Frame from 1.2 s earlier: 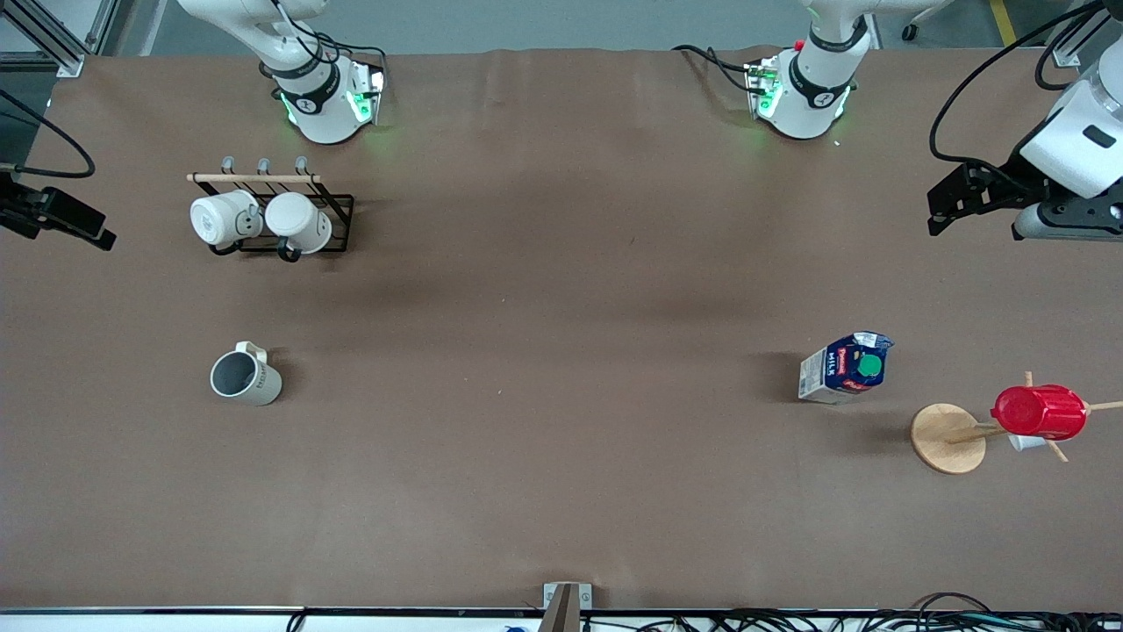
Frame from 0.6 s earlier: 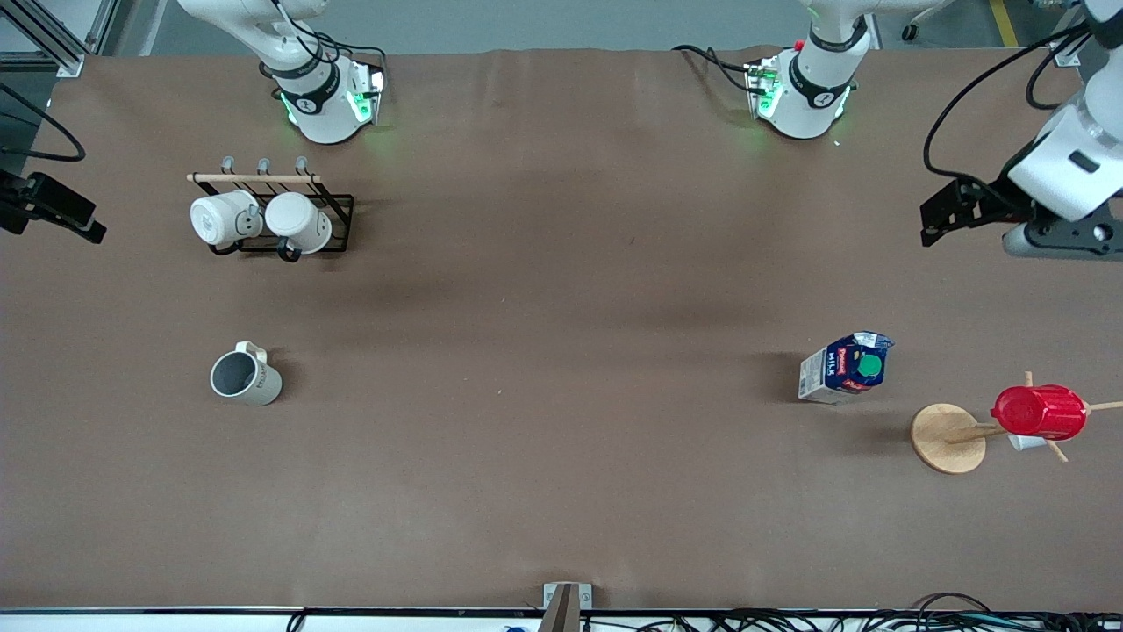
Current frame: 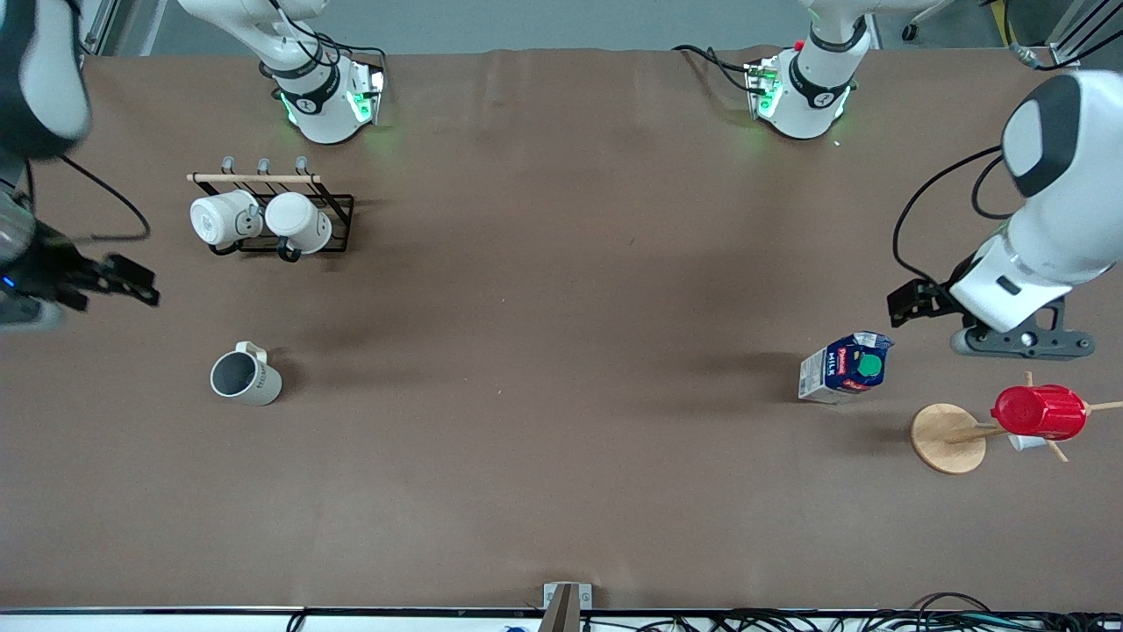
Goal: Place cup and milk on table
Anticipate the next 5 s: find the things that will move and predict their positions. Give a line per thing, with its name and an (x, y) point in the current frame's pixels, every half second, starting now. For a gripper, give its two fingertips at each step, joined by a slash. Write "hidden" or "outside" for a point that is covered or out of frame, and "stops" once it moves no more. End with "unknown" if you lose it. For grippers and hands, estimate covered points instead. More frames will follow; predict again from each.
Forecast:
grey mug: (246, 374) (246, 374) (247, 374) (268, 372) (329, 361) (475, 338) (543, 335) stops
blue milk carton: (844, 369) (844, 369) (845, 369) (852, 367) (852, 365) (835, 363) (814, 358) (768, 347) (723, 336) (663, 331) (609, 330)
robot's left gripper: (897, 322)/(963, 325) (857, 361)/(914, 365) (840, 361)/(886, 364) (854, 364)/(873, 365) (861, 355)/(882, 358) (843, 353)/(863, 356) (842, 350)/(860, 352) (824, 341)/(843, 343) (739, 323)/(757, 323) (643, 326)/(659, 324) (598, 328)/(613, 325)
robot's right gripper: (87, 303)/(152, 298) (160, 365)/(211, 359) (193, 381)/(232, 375) (221, 379)/(226, 378) (305, 369)/(307, 369) (461, 335)/(463, 336) (525, 332)/(527, 332) (525, 327)/(537, 330) (480, 320)/(527, 334) (236, 300)/(297, 326) (6, 251)/(80, 267)

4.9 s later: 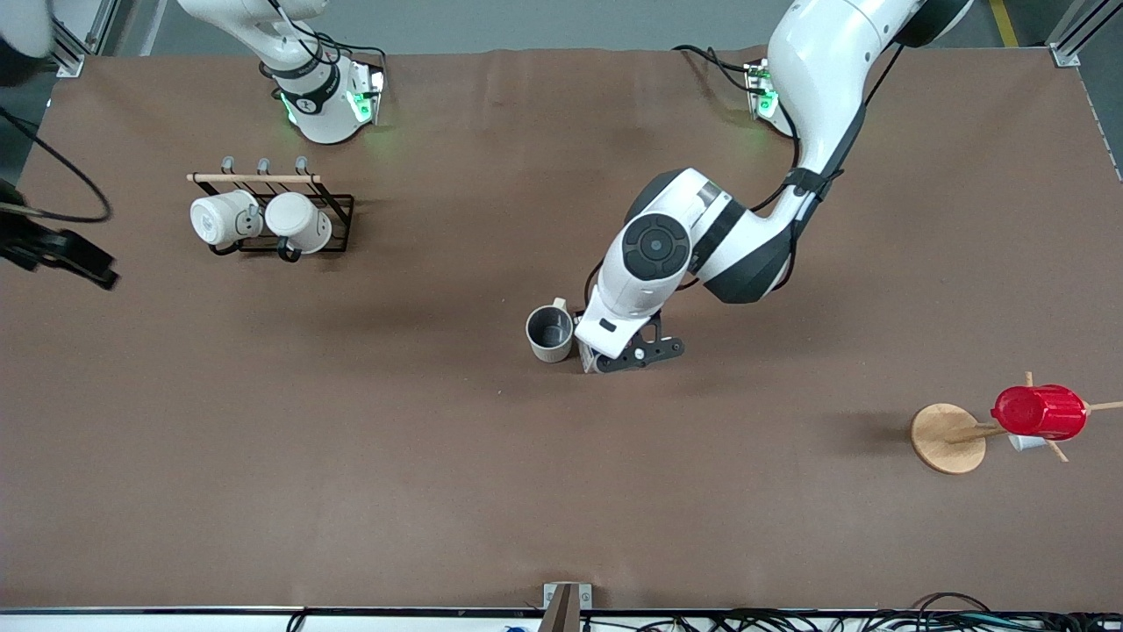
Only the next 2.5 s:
robot's left gripper: (600, 329)/(615, 326) (597, 323)/(613, 319) (584, 326)/(628, 316) (707, 363)/(768, 348) (863, 312)/(940, 304) (904, 250)/(982, 251)
robot's right gripper: (37, 264)/(108, 281) (24, 237)/(93, 248) (35, 238)/(103, 250) (39, 235)/(106, 246) stops

